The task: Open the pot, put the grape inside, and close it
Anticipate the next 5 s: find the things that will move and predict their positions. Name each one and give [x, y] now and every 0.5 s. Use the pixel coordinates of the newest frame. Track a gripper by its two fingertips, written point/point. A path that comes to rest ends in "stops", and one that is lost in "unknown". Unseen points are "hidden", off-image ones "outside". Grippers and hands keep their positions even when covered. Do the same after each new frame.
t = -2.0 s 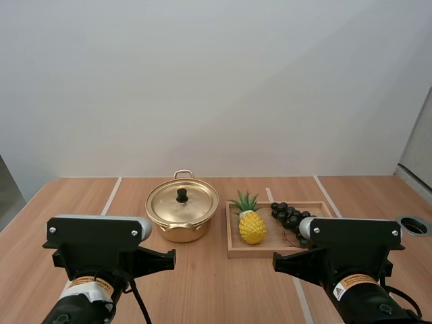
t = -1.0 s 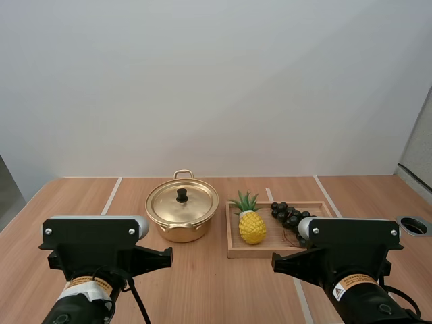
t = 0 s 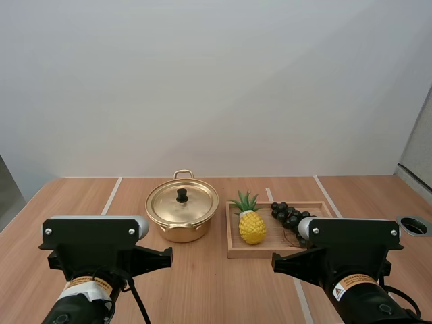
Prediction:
robot's left gripper: [129, 228]/[129, 228] [129, 230]/[129, 230] [128, 223]/[128, 223] [106, 145]/[106, 145] outside outside [113, 24]/[113, 24] [121, 32]/[149, 43] [113, 33]/[162, 51] [148, 119]/[178, 135] [169, 165]/[192, 180]
robot's right gripper: [312, 240]/[312, 240] [311, 240]/[311, 240] [312, 230]/[312, 230] [342, 135]/[342, 135] outside outside outside outside outside [318, 63]/[370, 51] [306, 85]/[353, 73]

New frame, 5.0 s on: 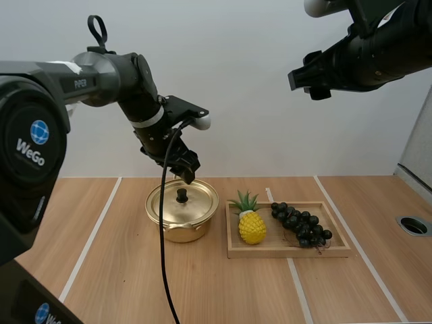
robot's left gripper: [169, 165]/[192, 180] [175, 178]/[195, 193] [177, 182]/[196, 196] [174, 188]/[194, 202] [175, 191]/[191, 202] [179, 186]/[187, 191] [160, 47]/[173, 54] outside outside outside outside
robot's right gripper: [306, 85]/[353, 73] [306, 86]/[353, 74] [305, 89]/[351, 76] [303, 88]/[349, 76] [302, 88]/[348, 77] [299, 94]/[344, 83] [297, 98]/[342, 87] [293, 147]/[327, 133] [294, 184]/[320, 170] [298, 215]/[319, 204] [293, 227]/[311, 216]

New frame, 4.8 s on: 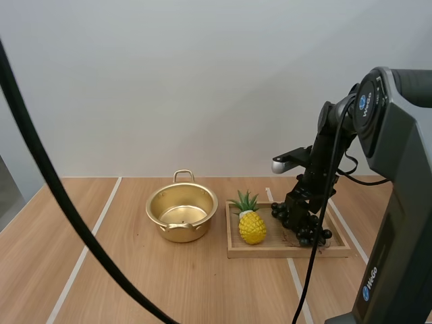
bunch of dark grapes: [302, 225] [301, 224] [302, 223] [285, 155] [267, 88] [196, 89] [175, 153] [178, 184] [184, 200] [185, 207] [185, 207]
robot's right gripper: [294, 223]/[313, 212] [290, 232]/[309, 222] [294, 230]/[305, 224] [296, 184]/[306, 179] [269, 84]/[280, 80] [186, 75]/[196, 72] [165, 146]/[173, 142] [176, 180]/[182, 176] [180, 205]/[187, 201] [187, 215]/[193, 210] [188, 217]/[194, 212]

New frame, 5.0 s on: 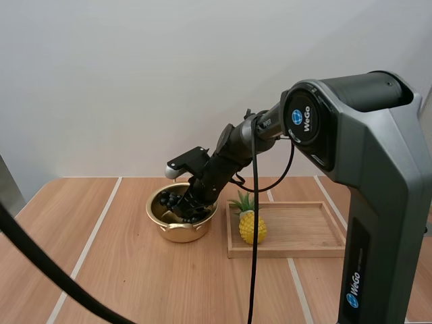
gold pot lid with black knob: hidden hidden hidden hidden hidden hidden [163, 39] [176, 147] [178, 164] [179, 181] [181, 193]
robot's left gripper: outside outside outside outside outside outside [151, 22]/[166, 30] [171, 137]/[180, 145] [175, 177]/[181, 184] [177, 179]/[183, 186] [179, 186]/[184, 192]
robot's right gripper: [188, 217]/[194, 212] [177, 223]/[196, 210] [175, 158]/[199, 145] [238, 50]/[277, 37] outside outside outside outside outside outside outside

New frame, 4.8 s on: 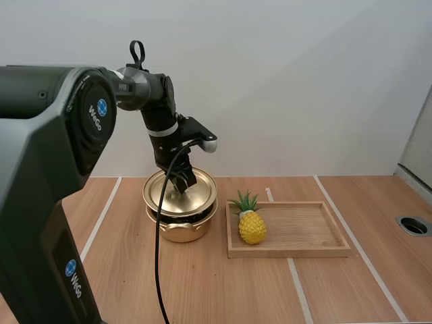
robot's left gripper: [179, 182]/[184, 189] [179, 192]/[184, 198] [181, 192]/[188, 199] [175, 158]/[194, 174] outside/[165, 13] outside outside outside outside [92, 127]/[92, 127] [120, 193]/[120, 193]
robot's right gripper: outside outside outside outside outside outside outside outside outside [357, 124]/[357, 124] [320, 206]/[320, 206]

